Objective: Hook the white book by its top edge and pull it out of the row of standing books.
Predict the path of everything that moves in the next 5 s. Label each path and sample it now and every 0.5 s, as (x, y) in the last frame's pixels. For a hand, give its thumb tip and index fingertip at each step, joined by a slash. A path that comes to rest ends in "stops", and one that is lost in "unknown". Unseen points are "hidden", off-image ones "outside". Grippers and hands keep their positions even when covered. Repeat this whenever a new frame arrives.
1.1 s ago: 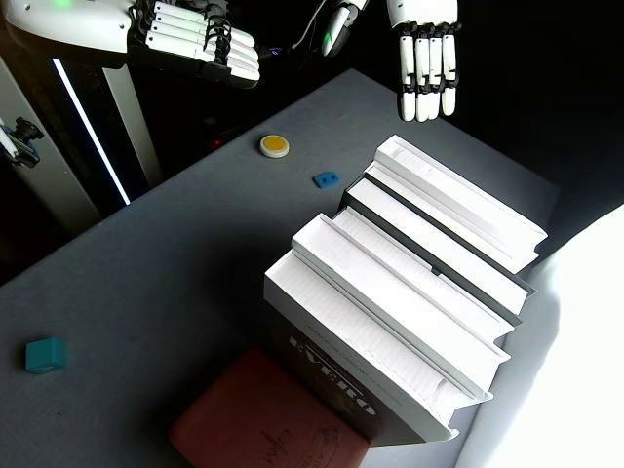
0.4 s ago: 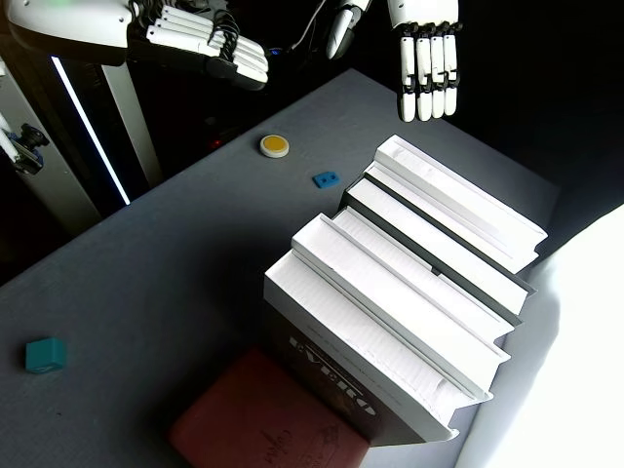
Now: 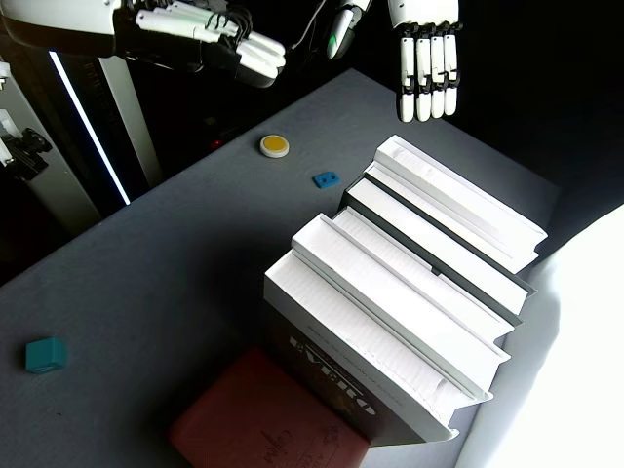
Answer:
white hardcover book: (365, 331) (365, 331) (365, 331) (365, 331) (362, 331) (350, 314) (332, 295) (313, 276) (299, 267) (278, 265) (266, 268)
left robot hand: (183, 41)/(284, 51) (203, 82)/(315, 105) (222, 127)/(338, 163) (239, 168)/(348, 210) (236, 190)/(341, 233) (205, 175)/(312, 216) (175, 157)/(279, 194) (148, 141)/(245, 175) (131, 132)/(226, 166) (125, 155)/(203, 194) (123, 179)/(190, 222)
right robot hand: (331, 57)/(407, 120) (331, 57)/(406, 121) (331, 57)/(408, 119) (330, 60)/(405, 122) (326, 60)/(400, 123) (315, 62)/(386, 125) (303, 63)/(373, 126) (293, 63)/(362, 127) stops

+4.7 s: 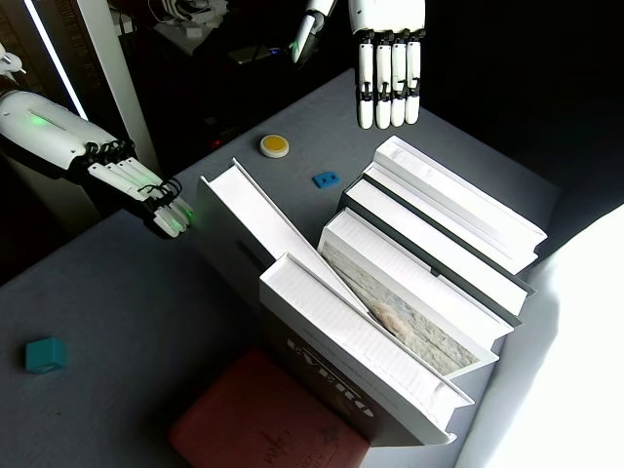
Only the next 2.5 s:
left robot hand: (125, 172)/(192, 214) (121, 183)/(188, 227) (113, 170)/(185, 214) (115, 121)/(199, 162) (149, 97)/(243, 136) (189, 107)/(286, 147)

